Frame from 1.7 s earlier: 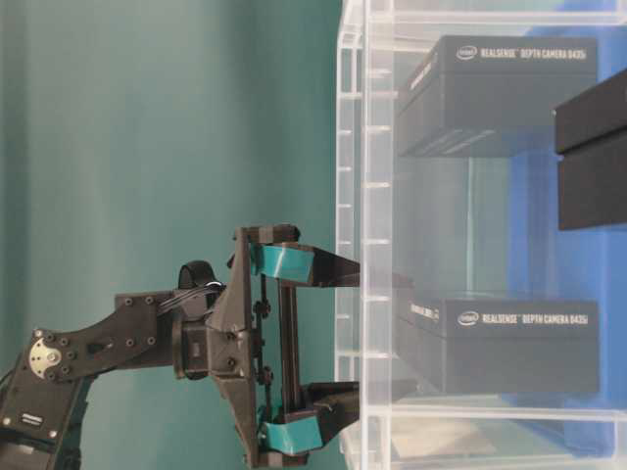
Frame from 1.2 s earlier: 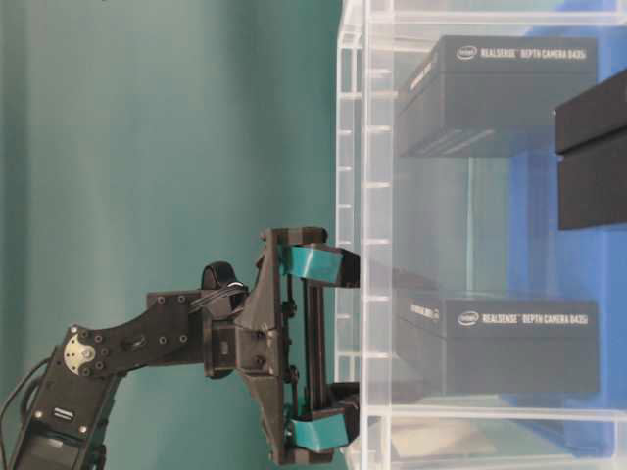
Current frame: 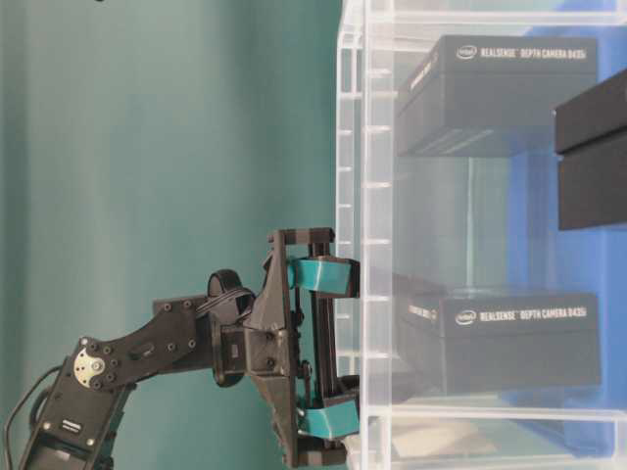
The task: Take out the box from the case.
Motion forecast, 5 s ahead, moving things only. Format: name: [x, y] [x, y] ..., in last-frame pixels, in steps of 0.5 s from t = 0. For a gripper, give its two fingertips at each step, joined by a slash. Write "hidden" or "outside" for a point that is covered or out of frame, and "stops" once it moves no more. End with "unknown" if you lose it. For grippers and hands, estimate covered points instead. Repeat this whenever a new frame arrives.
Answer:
black RealSense camera box: [496, 338] [440, 339] [385, 340] [292, 355] [190, 373] [168, 378] [168, 379] [160, 394] [149, 414] [140, 435] [137, 451]
left gripper: [448, 291]/[451, 372] [394, 290]/[396, 374] [340, 289]/[341, 377] [255, 303]/[257, 392] [162, 320]/[166, 412] [143, 325]/[146, 417] [143, 325]/[146, 418] [131, 339]/[133, 435] [116, 356]/[116, 456] [81, 400]/[80, 468] [39, 455]/[36, 468]

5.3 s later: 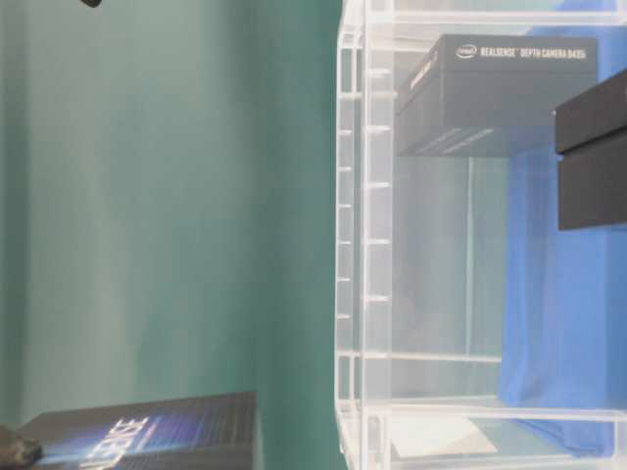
black RealSense camera box: [137, 448] [367, 446] [444, 448] [521, 451] [585, 455] [595, 462] stops
left gripper: [41, 451]/[39, 468] [272, 445]/[274, 468] [399, 452]/[400, 468] [526, 460]/[526, 468] [625, 466]/[625, 468] [611, 467]/[610, 468] [488, 464]/[486, 468] [255, 451]/[249, 468] [257, 460]/[247, 468] outside outside

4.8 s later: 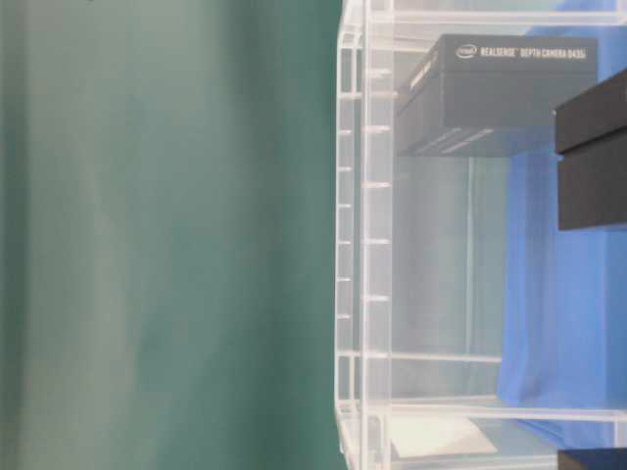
right gripper: outside outside outside outside outside [306, 85]/[319, 6] [316, 123]/[328, 42] [324, 149]/[334, 67] [324, 147]/[335, 64] [325, 145]/[335, 61] [342, 144]/[350, 60]

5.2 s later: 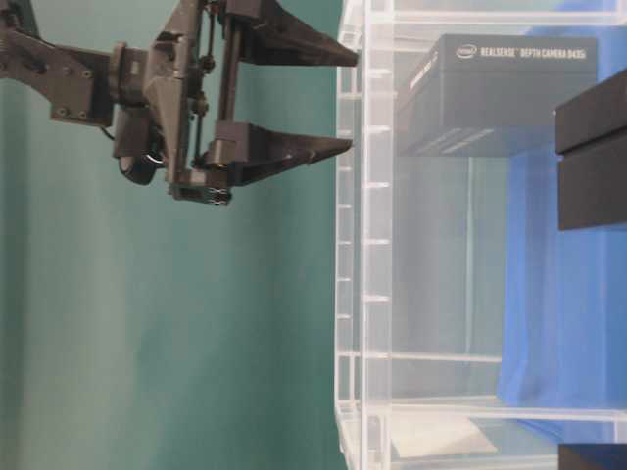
black RealSense camera box: [493, 97] [493, 97] [493, 97] [493, 97] [493, 97] [494, 97] [474, 93] [405, 87] [315, 82] [238, 70] [230, 70]
right gripper: [352, 144]/[358, 60] [394, 143]/[401, 62] [437, 144]/[442, 64] [455, 144]/[458, 64] [453, 142]/[457, 67] [453, 141]/[456, 73] [428, 140]/[431, 70] [359, 138]/[363, 64] [274, 138]/[278, 59] [205, 122]/[209, 45] [197, 122]/[202, 45]

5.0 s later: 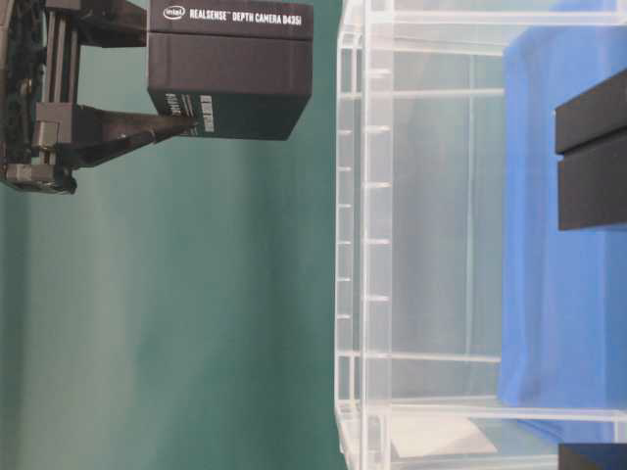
black RealSense camera box: [230, 70] [230, 70] [230, 68] [224, 57] [209, 36] [194, 15] [247, 17] [433, 8] [511, 5] [560, 3] [590, 2]
right gripper: [197, 122]/[202, 45] [198, 122]/[203, 45] [197, 121]/[202, 43] [185, 100]/[190, 35] [156, 54]/[161, 19] [128, 8]/[132, 3] [189, 0]/[193, 0] [391, 0]/[395, 0] [489, 0]/[494, 0] [560, 0]/[565, 0] [602, 0]/[607, 0]

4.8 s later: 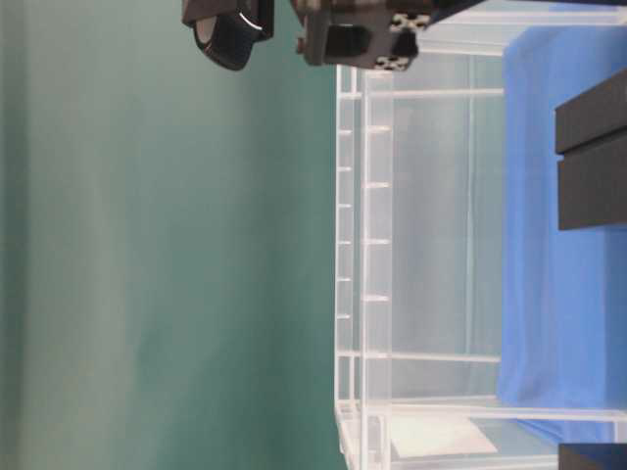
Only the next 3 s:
right gripper: [602, 0]/[607, 0] [602, 0]/[607, 0] [588, 0]/[598, 0] [378, 0]/[388, 0] [290, 0]/[304, 0] outside outside

